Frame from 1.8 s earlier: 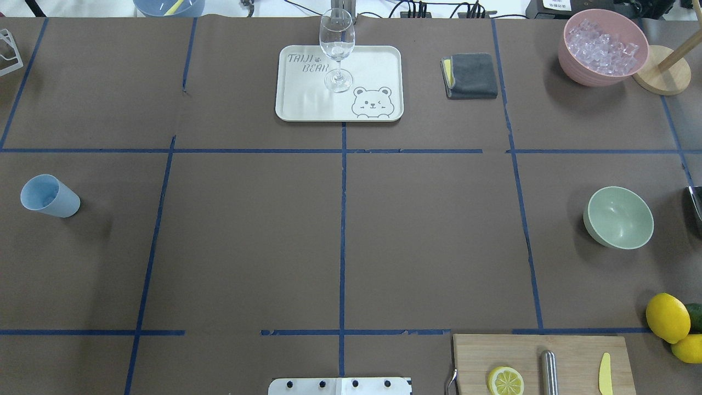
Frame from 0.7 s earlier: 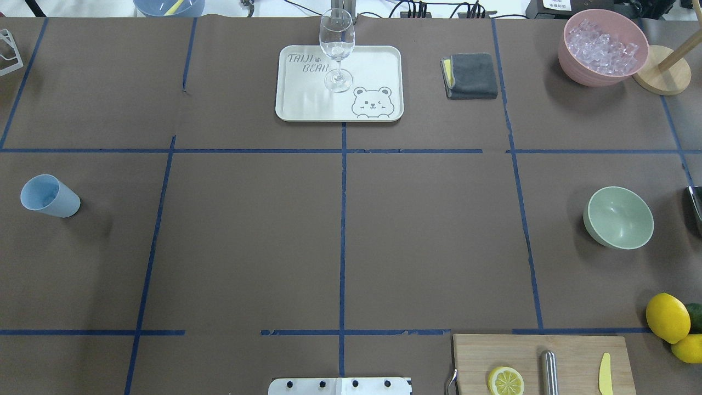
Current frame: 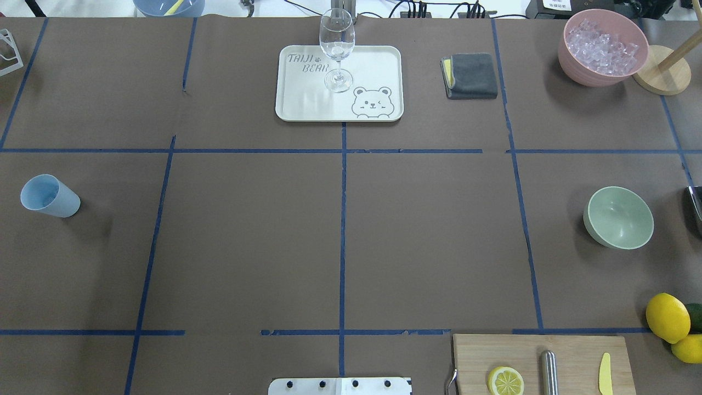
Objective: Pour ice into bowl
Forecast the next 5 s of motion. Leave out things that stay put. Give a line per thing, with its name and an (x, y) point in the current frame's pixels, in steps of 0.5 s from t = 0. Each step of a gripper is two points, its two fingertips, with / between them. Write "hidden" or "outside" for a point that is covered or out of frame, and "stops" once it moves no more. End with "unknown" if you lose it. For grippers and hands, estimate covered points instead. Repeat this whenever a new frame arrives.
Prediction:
green bowl: (619, 217) (619, 217) (619, 217) (619, 217) (616, 216) (608, 212) (542, 202) (441, 188) (343, 175) (280, 189) (244, 200)
robot's right gripper: outside outside (670, 196)/outside (637, 213)/(668, 203) (626, 218)/(645, 211) (628, 211)/(630, 210) (584, 186)/(585, 186) (475, 168)/(477, 168) (371, 178)/(373, 178) (281, 187)/(282, 187) (275, 203)/(277, 203)

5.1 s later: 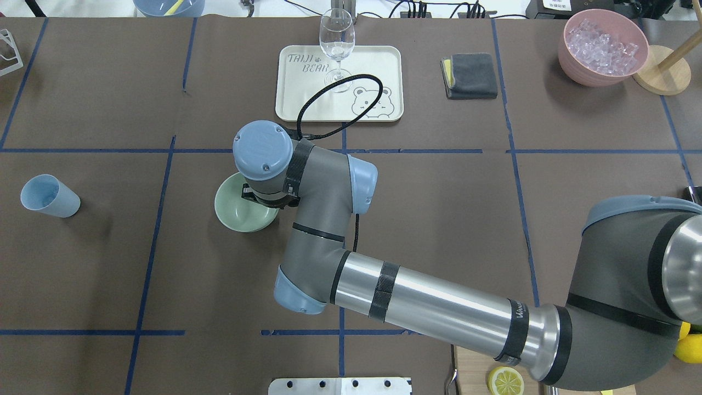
robot's left gripper: outside outside outside outside outside outside outside/(11, 205) (13, 231)/(51, 234) (45, 231)/(81, 237) (33, 213)/(71, 221) (39, 199)/(77, 207)
robot's right gripper: (277, 204)/(280, 204) (260, 185)/(291, 189) (321, 127)/(364, 131) (468, 94)/(507, 89) (630, 93)/(662, 80) outside outside stops

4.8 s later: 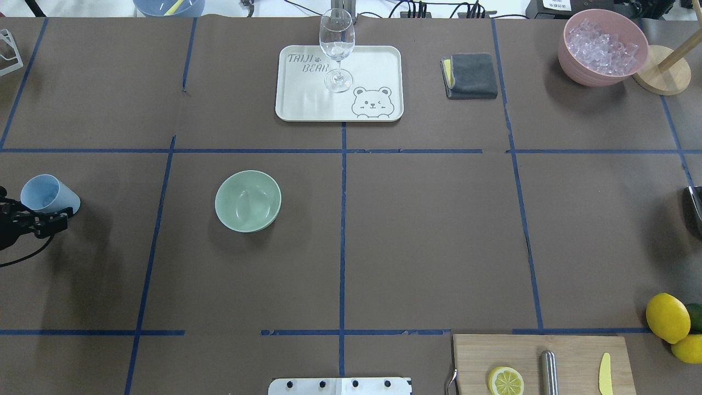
light blue cup: (49, 196) (50, 193) (50, 190) (51, 188) (64, 172) (86, 147) (107, 121) (152, 125) (203, 139) (213, 142) (212, 142)
clear ice cubes: hidden hidden hidden hidden hidden hidden (116, 115) (154, 125) (204, 139) hidden hidden
robot's left gripper: (33, 203)/(72, 212) (40, 193)/(77, 200) (39, 189)/(73, 195) (41, 188)/(74, 194) (49, 183)/(74, 190) (53, 151)/(80, 169) (97, 113)/(121, 137) (130, 95)/(155, 119) (195, 122)/(214, 145) (208, 128)/(220, 151) (209, 125)/(213, 148)

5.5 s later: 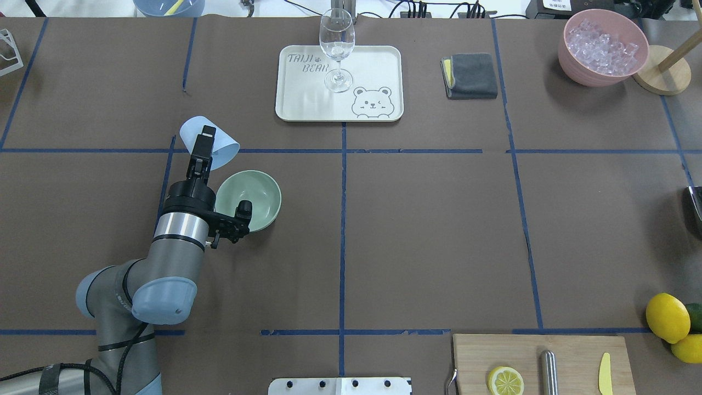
light blue cup: (209, 143) (207, 143) (205, 144) (206, 146) (206, 146) (202, 142) (201, 140) (204, 143) (213, 153) (218, 153) (209, 161)
robot's left gripper: (210, 129)/(206, 149) (210, 131)/(200, 149) (211, 135)/(200, 152) (212, 136)/(201, 153) (212, 136)/(200, 153) (210, 132)/(194, 147) (208, 130)/(193, 145) (202, 130)/(203, 149) (200, 137)/(226, 157) (208, 143)/(241, 153) (203, 152)/(234, 162)

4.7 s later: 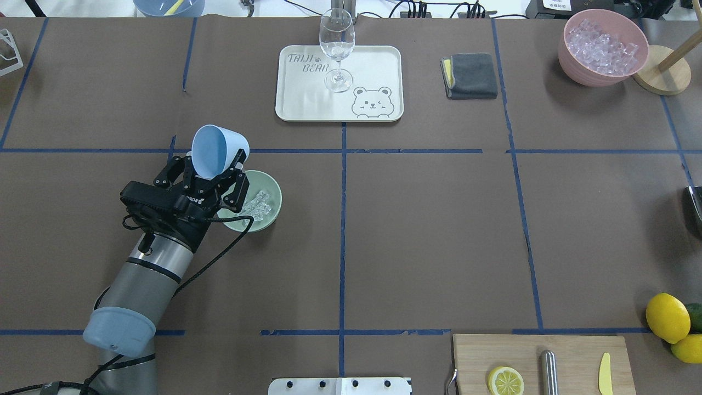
light blue cup: (219, 151) (194, 163) (122, 164) (96, 173) (70, 182) (44, 191) (47, 197) (47, 202) stops
robot's left gripper: (209, 143)/(242, 152) (189, 157)/(218, 168) (119, 162)/(147, 168) (50, 180)/(78, 180) (33, 191)/(62, 191) (34, 193)/(63, 193) (39, 198)/(68, 199) (42, 202)/(71, 203) (35, 198)/(76, 203) outside/(39, 168) outside

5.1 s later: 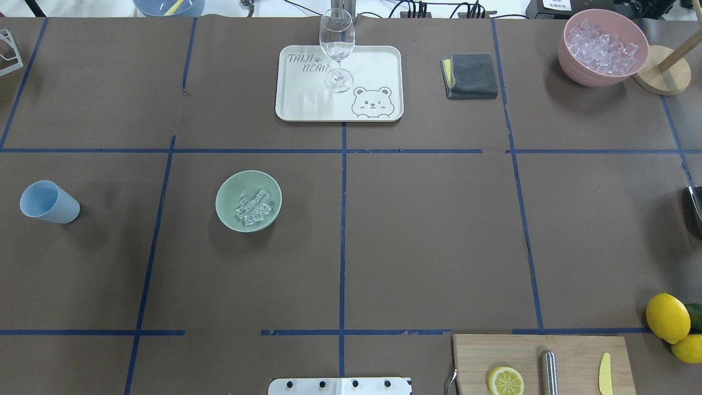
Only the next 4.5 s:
robot's right gripper: outside outside (673, 123)/outside (530, 135)/(569, 128) (380, 158)/(427, 157) (283, 162)/(330, 164) (269, 180)/(311, 181) (269, 192)/(308, 192) (273, 200)/(299, 200) (283, 204)/(285, 204)

